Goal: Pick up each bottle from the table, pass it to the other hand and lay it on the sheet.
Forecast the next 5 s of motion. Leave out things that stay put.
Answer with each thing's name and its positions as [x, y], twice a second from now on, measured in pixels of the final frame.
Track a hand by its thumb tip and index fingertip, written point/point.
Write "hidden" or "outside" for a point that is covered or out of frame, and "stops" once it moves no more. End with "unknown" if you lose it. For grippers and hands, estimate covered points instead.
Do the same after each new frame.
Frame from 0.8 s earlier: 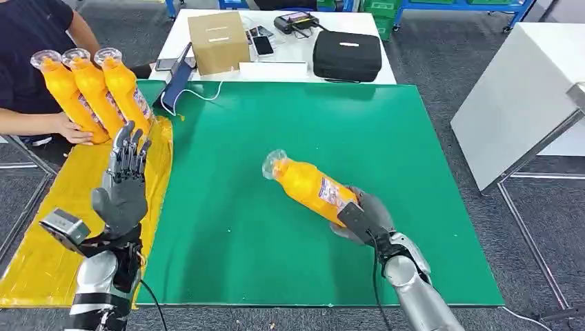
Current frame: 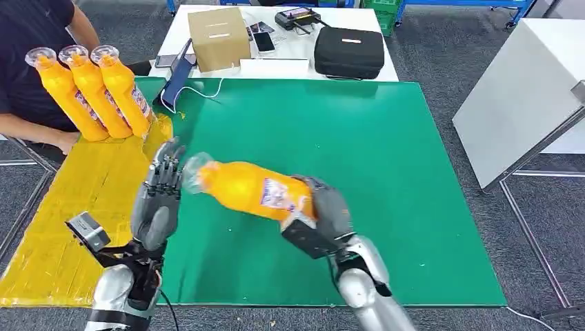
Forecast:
orange juice bottle: [253, 190] [230, 196] [206, 202] [200, 204] [202, 206] [170, 182] [126, 198] [124, 219] [126, 222] [133, 221] [142, 219]
left robot hand: [164, 209]/[175, 139] [188, 222]/[183, 141] [213, 234]/[191, 142] [216, 232]/[206, 168] [223, 233]/[218, 178] [197, 200]/[156, 166] [165, 203]/[144, 167] [163, 225]/[162, 188] [164, 230]/[166, 193] [165, 232]/[161, 190] [167, 234]/[154, 187]
right robot hand: [287, 222]/[293, 177] [263, 228]/[267, 182] [239, 233]/[240, 187] [231, 235]/[231, 190] [232, 236]/[230, 187] [232, 229]/[246, 170] [274, 228]/[276, 163] [289, 227]/[285, 162] [290, 227]/[286, 162] [286, 226]/[283, 164] [281, 224]/[279, 166]

